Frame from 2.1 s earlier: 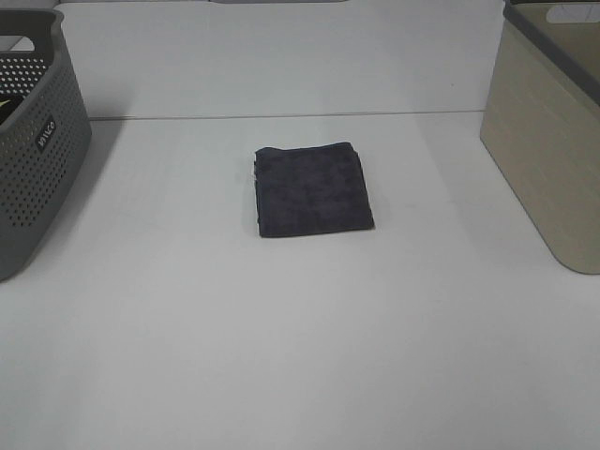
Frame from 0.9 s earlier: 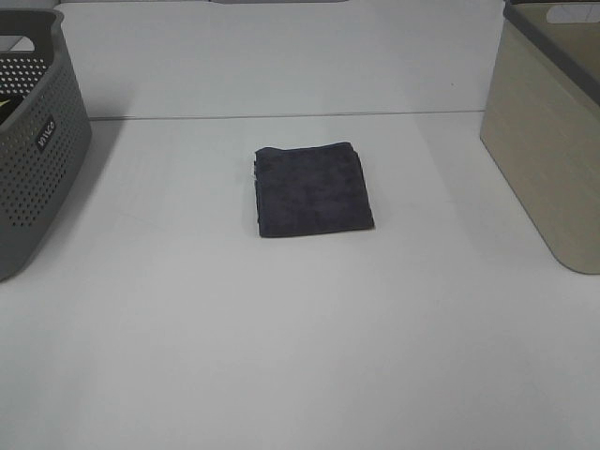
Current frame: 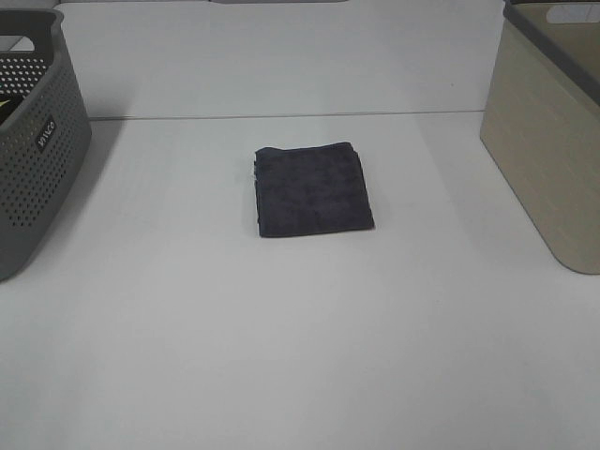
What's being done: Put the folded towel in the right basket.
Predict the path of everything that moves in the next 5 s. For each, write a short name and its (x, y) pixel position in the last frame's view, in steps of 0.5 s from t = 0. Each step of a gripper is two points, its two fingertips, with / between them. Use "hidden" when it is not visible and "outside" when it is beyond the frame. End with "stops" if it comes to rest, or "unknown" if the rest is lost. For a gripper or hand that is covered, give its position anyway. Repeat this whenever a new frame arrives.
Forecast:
black robot gripper: outside outside outside outside outside outside outside outside (349, 84)/(395, 94) (333, 151)/(373, 166) (336, 175)/(369, 188)

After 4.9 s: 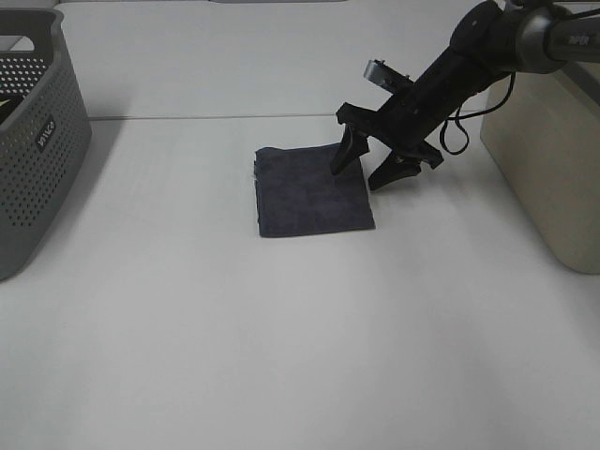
dark folded towel: (312, 189) (307, 189) (314, 172) (367, 108) (474, 54) (561, 11) hidden hidden hidden hidden hidden
black robot gripper: (335, 172)/(372, 188) (338, 181)/(361, 188) (343, 161)/(355, 162) (350, 82)/(359, 84) outside outside outside outside outside outside outside

